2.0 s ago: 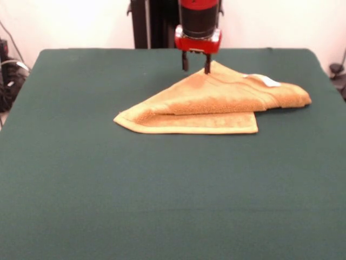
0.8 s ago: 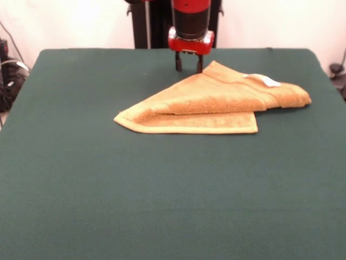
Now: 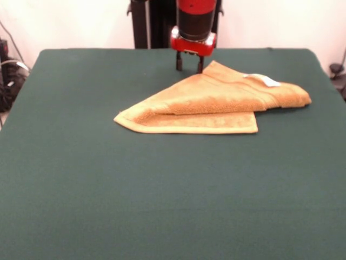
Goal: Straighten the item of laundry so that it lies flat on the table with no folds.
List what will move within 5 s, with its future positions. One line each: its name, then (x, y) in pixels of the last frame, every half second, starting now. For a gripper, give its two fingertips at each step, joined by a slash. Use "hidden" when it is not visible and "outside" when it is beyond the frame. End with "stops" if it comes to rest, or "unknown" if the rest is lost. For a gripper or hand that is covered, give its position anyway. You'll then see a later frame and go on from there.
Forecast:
gripper: (197, 75)/(182, 71) (197, 75)/(182, 71) (197, 75)/(182, 69) (197, 75)/(184, 69) (196, 74)/(196, 74) (196, 74)/(196, 74) (193, 73)/(190, 72) (186, 74)/(172, 69) (187, 74)/(172, 72) (187, 73)/(171, 71) (185, 60)/(169, 59)

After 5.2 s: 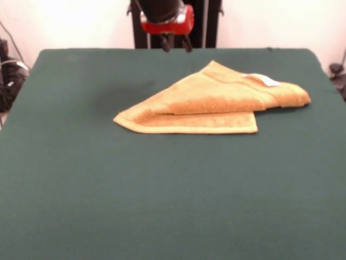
gripper: (188, 51)/(171, 50) (212, 50)/(194, 50) (251, 92)/(233, 93) (251, 97)/(233, 97) (251, 97)/(233, 97) (250, 94)/(232, 96) (248, 89)/(231, 95) (247, 85)/(231, 93) (247, 83)/(231, 92) (246, 83)/(231, 92) (244, 82)/(230, 91)

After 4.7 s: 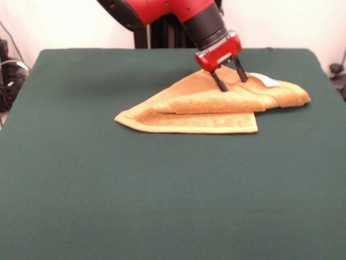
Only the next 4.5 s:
orange towel: (213, 101) (212, 100) (198, 99) (190, 97) stops
gripper: (245, 82)/(230, 92) (243, 82)/(228, 91) (224, 78)/(210, 86) (210, 73)/(196, 81) (209, 72)/(196, 81) (207, 73)/(195, 81) (205, 73)/(195, 81) (203, 73)/(194, 81) stops

